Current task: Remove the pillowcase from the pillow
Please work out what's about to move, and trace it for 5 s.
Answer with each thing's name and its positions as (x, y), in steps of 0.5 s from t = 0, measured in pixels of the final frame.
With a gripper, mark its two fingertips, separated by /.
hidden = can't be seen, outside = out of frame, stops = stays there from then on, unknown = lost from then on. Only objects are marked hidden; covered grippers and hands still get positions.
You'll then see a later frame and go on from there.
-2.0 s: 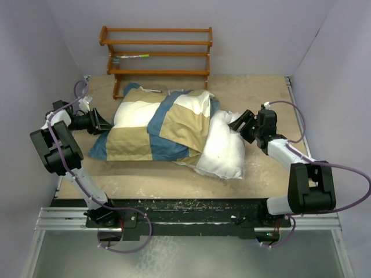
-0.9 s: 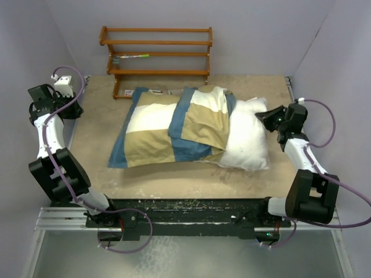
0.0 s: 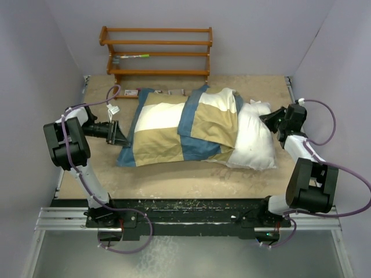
white pillow: (211, 129) (206, 128) (195, 128) (216, 126) (204, 126) (204, 126) (204, 125) (204, 122) (203, 110) (194, 92) (177, 106)
blue, tan and white pillowcase: (181, 127) (176, 125) (164, 125) (187, 123) (177, 122) (177, 122) (176, 121) (172, 122) (170, 118) (167, 117) (153, 142)
robot's left gripper: (131, 144)/(132, 144) (118, 138)/(118, 138) (98, 136)/(98, 136) (67, 127)/(80, 131) (119, 141)/(126, 150) (115, 147)/(123, 156) (120, 150)/(120, 150) (97, 147)/(97, 147) (104, 86)/(117, 101) (141, 46)/(152, 74) (145, 68)/(155, 91)
robot's right gripper: (261, 117)/(261, 118) (260, 117)/(260, 118) (254, 118)/(254, 118) (268, 114)/(268, 114) (257, 116)/(258, 116) (258, 115)/(258, 115) (259, 113)/(259, 113) (260, 113)/(260, 114) (243, 79)/(244, 79) (200, 33)/(200, 33) (161, 57)/(161, 56)

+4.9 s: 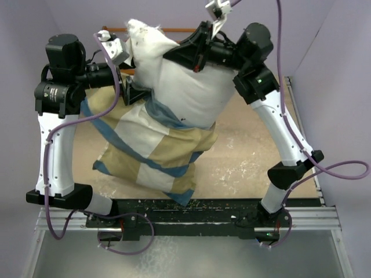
white pillow: (174, 108) (184, 103) (188, 101) (188, 102) (187, 105) (186, 106) (188, 105) (192, 97) (196, 97) (226, 73) (196, 79)
blue, tan and white pillowcase: (150, 144) (159, 136) (168, 134) (168, 135) (168, 136) (168, 136) (167, 136) (171, 137) (166, 149) (217, 129) (200, 126)
robot's left gripper: (146, 65)/(155, 90) (130, 68)/(142, 92) (119, 90)/(130, 103) (126, 85)/(134, 93) (118, 82)/(124, 92) (125, 85)/(128, 94) (133, 97)/(133, 97) (131, 107)/(131, 107) (115, 151)/(115, 151) (84, 99)/(99, 115) (140, 68)/(145, 88)
robot's right gripper: (163, 53)/(163, 53) (184, 48)/(185, 47) (202, 42)/(202, 41) (200, 49)/(200, 48) (200, 53)/(200, 53) (198, 55)/(198, 54) (199, 56)/(199, 55) (211, 37)/(211, 37) (227, 36)/(228, 36) (228, 18)/(228, 18) (173, 46)/(173, 46)

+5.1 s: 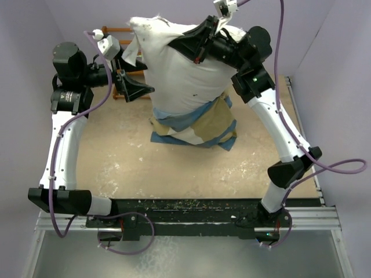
white pillow: (188, 81) (181, 85) (173, 90) (173, 89) (156, 77) (156, 80) (157, 81) (158, 83) (158, 71) (158, 56) (164, 74)
blue, tan and white pillowcase: (196, 126) (187, 131) (178, 137) (177, 136) (172, 130) (172, 131) (173, 132) (176, 134) (171, 133) (172, 125) (162, 139)
robot's left gripper: (147, 66)/(154, 87) (121, 55)/(134, 74) (142, 66)/(146, 85) (146, 69)/(146, 69) (126, 63)/(126, 63) (128, 67)/(128, 67) (128, 67)/(128, 67) (128, 67)/(128, 67) (123, 53)/(123, 53) (112, 17)/(112, 17) (140, 50)/(140, 50)
robot's right gripper: (167, 40)/(167, 40) (157, 44)/(157, 43) (154, 51)/(154, 50) (160, 59)/(167, 46) (210, 110)/(224, 106) (207, 99)/(212, 95) (190, 102)/(190, 98) (206, 110)/(206, 110) (213, 113)/(213, 113) (222, 120)/(223, 120) (228, 64)/(249, 60)

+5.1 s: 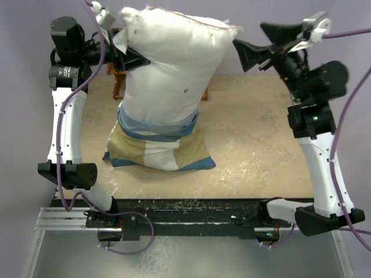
white pillow: (167, 81) (179, 105) (180, 107) (180, 108) (183, 104) (190, 99) (189, 99) (191, 97) (196, 92) (196, 96) (196, 95)
robot's left gripper: (150, 59)/(150, 59) (172, 87)/(172, 87) (173, 90)/(173, 90) (172, 90)/(173, 90) (168, 75)/(173, 96) (116, 114)/(128, 123) (116, 116)/(126, 122) (124, 119)/(126, 120) (121, 125)/(123, 126) (127, 120)/(137, 127) (133, 127)/(133, 127)
robot's right gripper: (233, 39)/(258, 24) (191, 72)/(204, 47) (191, 94)/(198, 66) (190, 109)/(195, 80) (201, 70)/(202, 69) (217, 67)/(218, 66) (214, 69)/(215, 67) (213, 67)/(214, 65) (223, 58)/(223, 56) (219, 64)/(219, 62) (219, 63)/(219, 62)

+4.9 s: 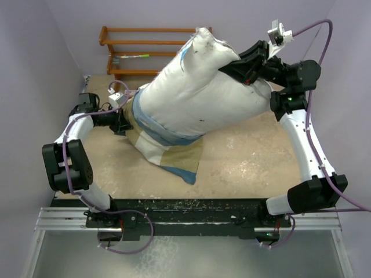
white pillow: (197, 96) (194, 92) (221, 86) (238, 77) (215, 73) (195, 92) (193, 97) (191, 87) (185, 87) (173, 84) (154, 72)
blue, tan and white pillowcase: (163, 141) (147, 142) (169, 138) (198, 126) (205, 125) (175, 163) (178, 173) (182, 151) (183, 145) (179, 144) (169, 139)
robot's left gripper: (133, 127)/(133, 127) (112, 127)/(112, 127) (112, 137)/(112, 137) (92, 144)/(94, 145) (111, 75)/(122, 97) (142, 71)/(147, 92) (147, 72)/(150, 93) (144, 64)/(152, 84) (160, 74)/(163, 91) (150, 75)/(150, 75) (123, 67)/(123, 68)
robot's right gripper: (219, 64)/(219, 63) (226, 50)/(226, 49) (270, 40)/(270, 40) (303, 13)/(303, 13) (215, 28)/(215, 27) (215, 29)/(216, 27) (197, 35)/(198, 34) (198, 30)/(198, 28) (175, 42)/(175, 40) (170, 45)/(173, 31) (207, 116)/(219, 109)

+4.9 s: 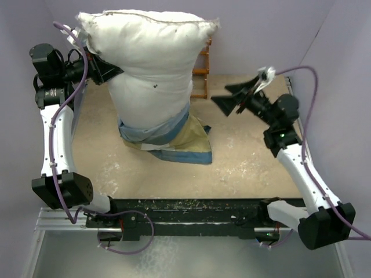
white pillow: (154, 72) (154, 72) (154, 73) (153, 71) (139, 57) (131, 51) (121, 42) (149, 66) (207, 89) (186, 75) (169, 61)
blue, tan and white pillowcase: (169, 139) (169, 138) (167, 139) (167, 138) (164, 137) (162, 131) (150, 129) (141, 145) (223, 170) (180, 152) (132, 112)
robot's left gripper: (123, 67)/(123, 68) (124, 69)/(124, 69) (124, 67)/(124, 67) (123, 64)/(123, 64) (93, 33)/(93, 33) (74, 18)/(74, 18) outside (127, 30)/(127, 30) (172, 86)/(172, 87) (166, 67)/(167, 67) (160, 44)/(160, 45)
robot's right gripper: (212, 95)/(224, 86) (197, 125)/(209, 123) (186, 125)/(194, 121) (187, 133)/(187, 133) (198, 130)/(198, 130) (205, 129)/(205, 129) (202, 137)/(202, 137) (189, 120)/(206, 113) (202, 78)/(225, 57) (208, 62)/(233, 35) (195, 56)/(219, 32)

